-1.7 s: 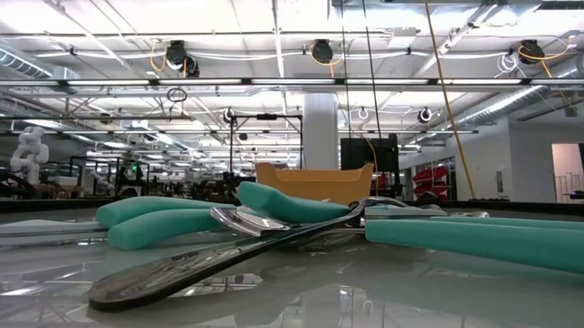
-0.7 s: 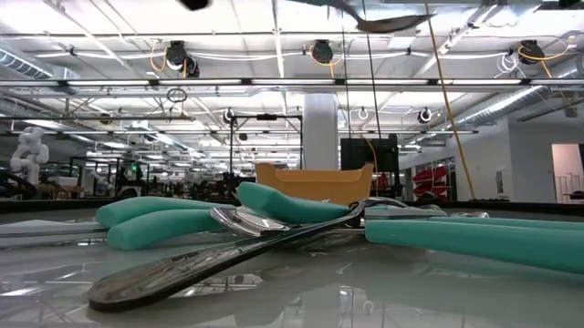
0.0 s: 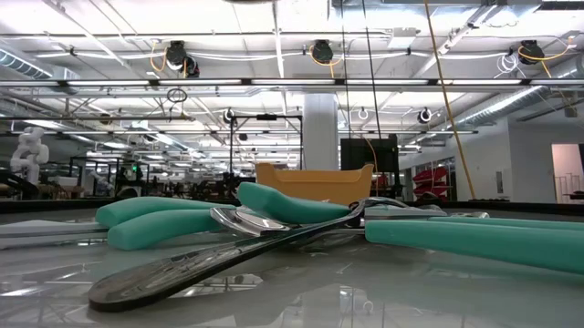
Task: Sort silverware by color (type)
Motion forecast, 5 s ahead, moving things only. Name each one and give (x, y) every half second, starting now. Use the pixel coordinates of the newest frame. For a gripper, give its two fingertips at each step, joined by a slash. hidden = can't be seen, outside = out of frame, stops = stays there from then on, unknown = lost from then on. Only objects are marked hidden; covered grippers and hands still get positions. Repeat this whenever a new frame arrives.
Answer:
teal-handled fork: (248, 1) (284, 2) (320, 4) (269, 11) hidden hidden hidden hidden hidden hidden hidden
robot's left gripper: outside outside outside (123, 13)/(140, 1) outside outside outside outside outside outside outside

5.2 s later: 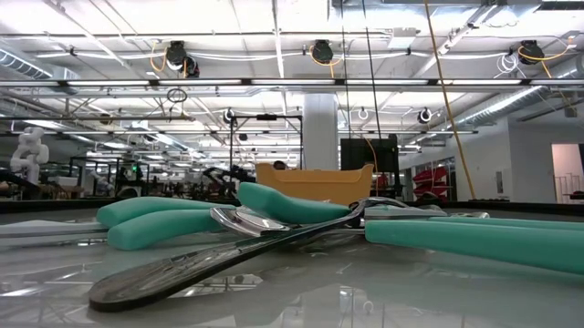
teal-handled spoon: (436, 220) (436, 220) (436, 220) (436, 220) (436, 220) (436, 221) (436, 223) (435, 219) (431, 192) (435, 125) (443, 70)
all-metal silver spoon: (260, 244) (260, 244) (260, 244) (260, 244) (260, 244) (261, 244) (262, 248) (263, 245) (243, 238) (304, 215) (432, 184)
teal-handled utensil: (306, 210) (306, 210) (306, 210) (306, 210) (304, 213) (302, 211) (307, 212) (308, 201) (316, 176) (333, 148) (336, 163)
utensil with teal and grey handle: (412, 213) (412, 213) (412, 213) (412, 213) (412, 213) (413, 214) (417, 215) (420, 213) (420, 193) (434, 160) (443, 160)
robot's left gripper: outside outside outside (113, 39)/(125, 32) (208, 19)/(223, 6) (229, 69)/(248, 58) (255, 50)/(277, 30) (260, 47)/(282, 26) (259, 48)/(281, 27) (259, 48)/(281, 27) (273, 62)/(295, 46)
robot's right gripper: outside outside outside/(509, 3) outside/(544, 83) outside/(534, 217) outside/(538, 278) outside/(559, 295) (552, 287)/(533, 276) (532, 233)/(514, 225) (545, 165)/(522, 162) (513, 77)/(496, 80)

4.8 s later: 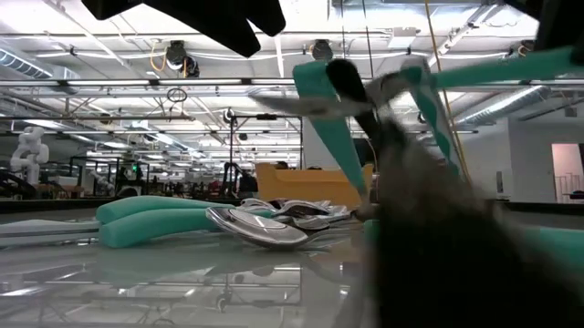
teal-handled spoon: (443, 79) (443, 57) (437, 43) (447, 17) (468, 2) (484, 3) hidden hidden hidden hidden hidden
all-metal silver spoon: (424, 196) (444, 165) (383, 196) (337, 224) stops
teal-handled utensil: (342, 146) (326, 189) (322, 207) (329, 209) (338, 210) (345, 210) stops
utensil with teal and grey handle: (441, 137) (445, 196) (447, 220) stops
robot's left gripper: (263, 53)/(284, 34) (283, 71)/(305, 58) (285, 73)/(306, 61) (286, 73)/(307, 62) (330, 58)/(354, 42) (387, 1)/outside outside outside outside outside outside
robot's right gripper: (543, 107)/(519, 109) (485, 74)/(473, 75) (461, 68)/(456, 67) (463, 43)/(459, 43) (444, 11)/(444, 13) (447, 15)/(446, 15) outside outside outside outside outside

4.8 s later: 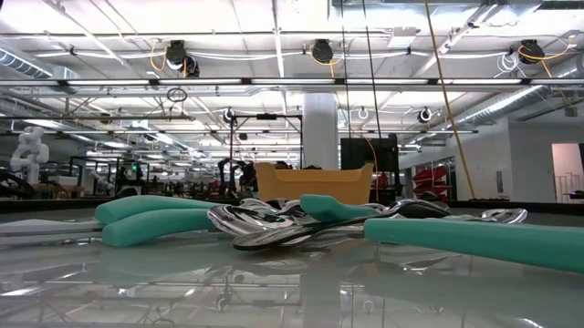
teal-handled spoon: hidden hidden hidden hidden hidden (391, 14) (383, 9) (377, 11) (393, 17) (423, 26) (436, 26)
robot's right gripper: outside outside outside (478, 38)/(452, 40) (495, 38)/(459, 41) outside/(365, 11) outside outside outside outside (426, 9)/(426, 9)

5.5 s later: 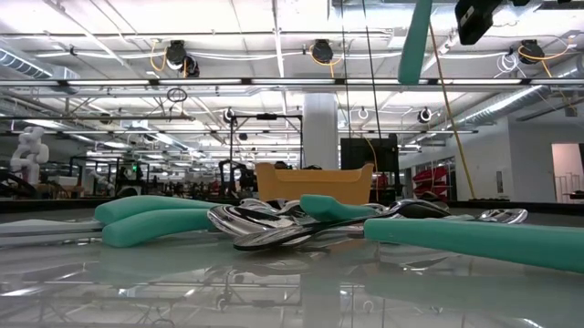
teal-handled spoon: (422, 11) (422, 9) (421, 8) (420, 7) (414, 8) (404, 14) (402, 17) (401, 21) (402, 21) (402, 20) (393, 22)
robot's left gripper: outside outside outside (383, 36)/(429, 32) (388, 43)/(428, 38) (396, 52)/(421, 48) (387, 56)/(412, 53) (384, 64)/(407, 62) (387, 63)/(407, 62) (393, 60)/(407, 60) (381, 49)/(391, 48)
robot's right gripper: outside outside outside outside outside outside outside (400, 2)/(400, 3) (400, 1)/(400, 2) (401, 2)/(400, 5) (403, 3)/(399, 21)

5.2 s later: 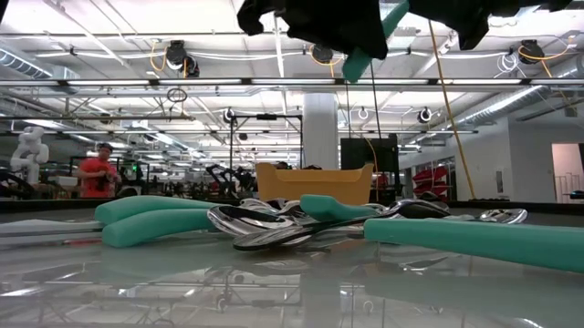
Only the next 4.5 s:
teal-handled spoon: (388, 23) (278, 5) (172, 4) (46, 6) (24, 6) (11, 14) (9, 23) hidden hidden hidden
robot's left gripper: (370, 52)/(378, 51) (298, 13)/(306, 8) outside outside outside outside outside outside stops
robot's right gripper: outside/(399, 20) (407, 7)/(400, 27) (410, 13)/(403, 31) (410, 15)/(403, 33) (411, 22)/(404, 38) (410, 22)/(404, 38) (412, 37)/(406, 51) stops

